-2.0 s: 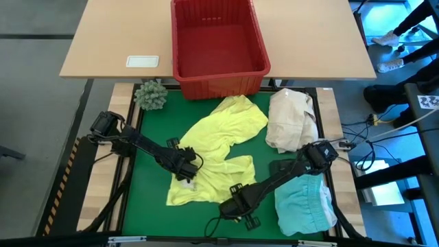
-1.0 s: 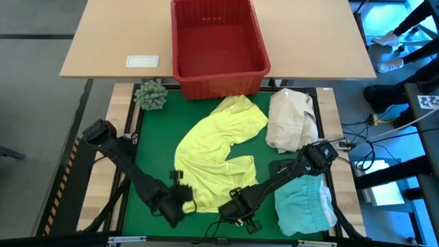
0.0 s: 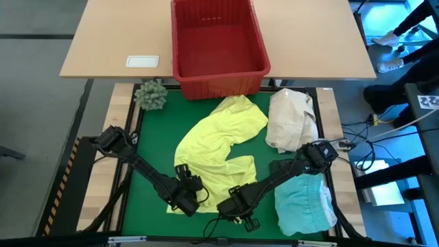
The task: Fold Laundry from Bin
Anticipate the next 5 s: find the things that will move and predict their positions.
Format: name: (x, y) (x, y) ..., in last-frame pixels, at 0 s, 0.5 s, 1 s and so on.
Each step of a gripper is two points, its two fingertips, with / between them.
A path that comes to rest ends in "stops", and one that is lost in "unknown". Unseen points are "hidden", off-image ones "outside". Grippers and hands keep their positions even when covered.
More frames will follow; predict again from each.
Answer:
yellow T-shirt: (213, 157) (213, 157) (213, 158) (210, 160) (208, 163) (207, 165) stops
robot's left gripper: (194, 178)/(196, 189) (192, 182)/(193, 184) (175, 178)/(175, 179) (162, 182)/(163, 182) (151, 189)/(151, 189) (139, 197)/(140, 202) (168, 224)/(169, 230) (170, 219)/(172, 224) (164, 216)/(166, 220) (169, 216)/(172, 222) (168, 214)/(173, 224)
robot's right gripper: (243, 214)/(243, 214) (243, 214)/(243, 214) (243, 214)/(243, 214) (243, 214)/(243, 214) (249, 214)/(248, 214) (250, 217)/(249, 212) (245, 219)/(244, 214) (230, 211)/(229, 206) (231, 205)/(231, 199) (224, 207)/(224, 201) (226, 202)/(227, 191)

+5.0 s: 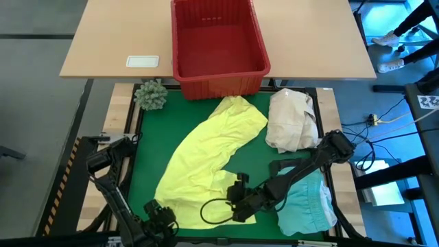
robot's left gripper: (168, 214)/(173, 224) (169, 213)/(174, 222) (165, 210)/(168, 214) (158, 219)/(158, 219) (159, 215)/(159, 215) (155, 214)/(158, 219) (185, 218)/(187, 225) (195, 216)/(196, 223) (185, 202)/(187, 206) (170, 201)/(171, 203) (165, 200)/(166, 201)
robot's right gripper: (226, 202)/(227, 191) (223, 202)/(225, 193) (224, 197)/(224, 196) (230, 203)/(230, 203) (227, 204)/(227, 204) (222, 199)/(222, 199) (221, 183)/(221, 183) (215, 174)/(215, 174) (212, 171)/(212, 171) (220, 185)/(220, 185) (231, 222)/(231, 222)

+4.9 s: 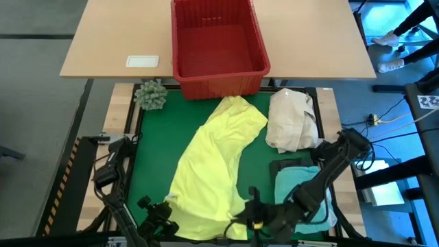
robot's left gripper: (165, 202)/(167, 203) (163, 197)/(163, 197) (160, 197)/(160, 197) (159, 193)/(159, 193) (163, 207)/(163, 207) (175, 198)/(175, 198) (184, 175)/(184, 175) (189, 160)/(189, 160) (183, 161)/(183, 161) (182, 157)/(182, 157) (177, 165)/(177, 165)
robot's right gripper: (230, 217)/(230, 217) (230, 229)/(230, 229) (230, 240)/(230, 240) (230, 239)/(230, 239) outside/(238, 242) (246, 204)/(247, 197) (242, 166)/(242, 166) (240, 149)/(240, 149) (246, 145)/(246, 145) (248, 139)/(248, 139) (239, 148)/(239, 148)

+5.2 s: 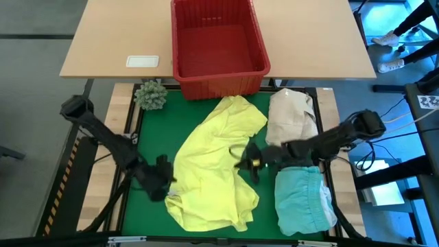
robot's left gripper: (176, 179)/(176, 179) (174, 205)/(174, 205) (160, 229)/(160, 229) (174, 214)/(174, 214) (179, 219)/(179, 219) (160, 217)/(160, 217) (166, 220)/(166, 220) (160, 214)/(160, 214) (146, 207)/(146, 207) (153, 208)/(153, 208) (159, 201)/(159, 201)
robot's right gripper: (234, 165)/(234, 165) (233, 204)/(233, 204) (235, 214)/(235, 214) (234, 214)/(234, 214) (233, 214)/(233, 214) (236, 210)/(236, 210) (226, 210)/(226, 210) (230, 205)/(230, 205) (234, 202)/(234, 202) stops

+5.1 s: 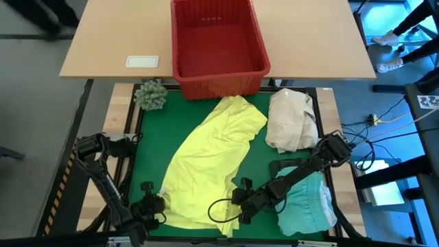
robot's left gripper: (161, 200)/(161, 200) (158, 185)/(158, 185) (159, 187)/(159, 187) (161, 188)/(161, 188) (163, 190)/(163, 190) (164, 189)/(164, 189) (162, 189)/(162, 189) (160, 188)/(160, 188) (170, 194)/(170, 194) (175, 186)/(174, 191) (177, 183)/(175, 190)
robot's right gripper: (235, 203)/(235, 203) (235, 203)/(235, 203) (234, 201)/(234, 201) (203, 206)/(203, 201) (183, 209)/(183, 199) (185, 209)/(185, 201) (181, 198)/(181, 198) (185, 184)/(185, 184) (185, 175)/(185, 175) stops

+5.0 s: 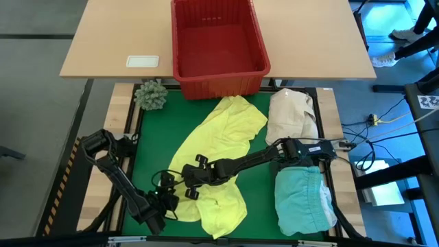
robot's left gripper: (177, 183)/(175, 190) (177, 180)/(176, 187) (178, 180)/(177, 185) (180, 184)/(180, 184) (178, 198)/(178, 198) (167, 210)/(167, 210) (163, 215)/(163, 215) (160, 221)/(160, 221) (156, 217)/(156, 217) (159, 214)/(158, 215) (158, 202)/(157, 206)
robot's right gripper: (187, 177)/(187, 177) (187, 178)/(187, 178) (187, 178)/(187, 178) (189, 181)/(190, 181) (194, 185)/(194, 185) (200, 198)/(200, 198) (205, 202)/(205, 191) (224, 216)/(223, 210) (237, 208)/(237, 206) (242, 204)/(242, 202) (236, 207)/(236, 205)

